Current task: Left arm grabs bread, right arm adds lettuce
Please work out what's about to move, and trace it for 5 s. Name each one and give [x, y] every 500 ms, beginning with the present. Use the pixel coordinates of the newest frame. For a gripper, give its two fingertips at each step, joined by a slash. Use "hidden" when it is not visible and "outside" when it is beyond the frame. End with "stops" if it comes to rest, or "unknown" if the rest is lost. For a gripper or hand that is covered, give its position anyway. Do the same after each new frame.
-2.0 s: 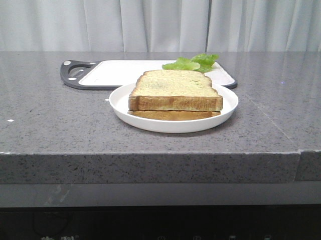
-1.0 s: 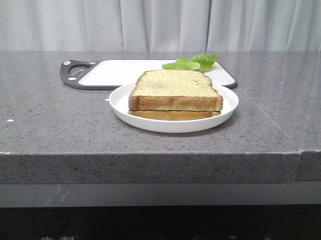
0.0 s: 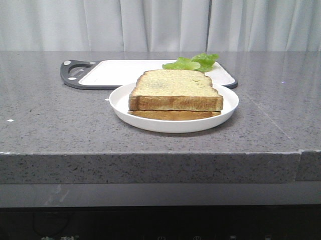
top bread slice: [176, 91] [176, 91] [176, 91] [176, 90] [177, 90] [176, 88] [80, 34] [31, 18] [23, 24] stops
green lettuce leaf: [191, 64] [191, 64] [191, 64] [191, 64] [191, 64] [191, 64] [191, 64] [191, 64] [191, 64] [185, 65] [174, 65]
robot's left gripper: outside outside [92, 27]/[113, 14] [137, 69]/[160, 60] [145, 90]/[166, 83] [152, 77]/[155, 76] outside outside outside stops
robot's right gripper: outside outside outside outside outside outside outside outside [231, 23]/[253, 35] [205, 50]/[221, 60] [189, 59]/[197, 64]

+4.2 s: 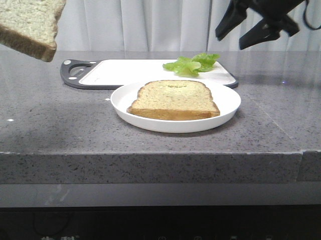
green lettuce leaf: [191, 64] [181, 65] [173, 65] [180, 42] [167, 13] [155, 35] [156, 86] [166, 89] [169, 89] stops
robot's right gripper: [216, 38]/[235, 48] [196, 55]/[212, 64] [193, 60]/[194, 61] [191, 36]/[191, 36] outside outside [184, 67]/[184, 67] [196, 78]/[197, 79] [221, 9]/[233, 12] outside outside

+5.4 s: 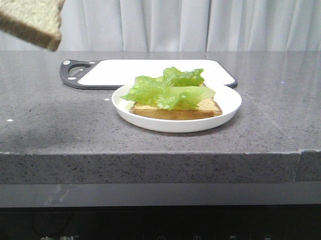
top bread slice: [25, 17] [112, 17] [172, 61] [183, 70] [178, 71] [178, 74] stops
robot's left gripper: outside outside [158, 55]/[159, 53] [157, 61]/[159, 60] [152, 65]/[153, 64] [144, 73]/[159, 54] [90, 38]/[107, 19] outside outside outside outside

